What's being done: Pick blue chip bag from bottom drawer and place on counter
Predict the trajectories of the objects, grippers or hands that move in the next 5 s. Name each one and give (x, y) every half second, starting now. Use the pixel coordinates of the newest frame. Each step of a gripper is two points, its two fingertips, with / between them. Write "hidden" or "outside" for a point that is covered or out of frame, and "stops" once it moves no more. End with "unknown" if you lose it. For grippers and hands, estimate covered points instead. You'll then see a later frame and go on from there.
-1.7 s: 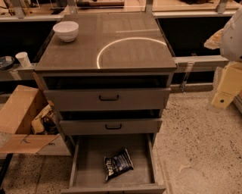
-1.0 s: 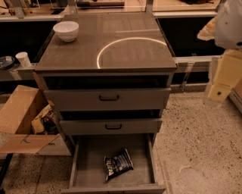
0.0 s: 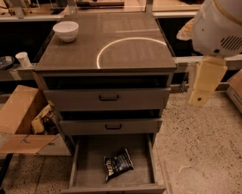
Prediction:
robot gripper with yellow fingers: (177, 37)/(192, 108) (169, 65)/(184, 127) (160, 91)/(171, 143) (155, 110)/(162, 154) (156, 114)/(163, 156) (158, 119)/(163, 157) (155, 128)/(161, 162) (149, 136)/(156, 168) (142, 140)/(149, 171) (135, 145)/(143, 175) (130, 148)/(136, 176)

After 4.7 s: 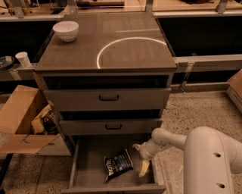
blue chip bag: (118, 164) (118, 165) (118, 165) (118, 165) (117, 165) (119, 165) (124, 165) (128, 164) (130, 162) (123, 152) (113, 152)
robot gripper with yellow fingers: (133, 146)/(141, 176) (128, 149)/(134, 176) (123, 152)/(128, 176) (120, 154)/(124, 174) (121, 157)/(123, 171) (123, 158)/(125, 169) (128, 157)/(130, 168) (133, 157)/(135, 168) (133, 154)/(136, 166) (126, 141)/(132, 154) (118, 137)/(123, 151)

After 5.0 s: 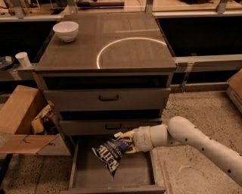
blue chip bag: (113, 152) (113, 133) (114, 115) (115, 98) (119, 84) (121, 65) (123, 45) (127, 30) (131, 27) (129, 36) (128, 46)
robot gripper with yellow fingers: (118, 137)/(123, 151) (120, 119)/(125, 133) (121, 100)/(127, 115) (123, 84)/(129, 99) (126, 70)/(132, 86) (129, 52)/(134, 69) (132, 33)/(135, 51) (138, 22)/(137, 39) (141, 21)/(137, 37) (149, 16)/(138, 43) (156, 11)/(139, 48)

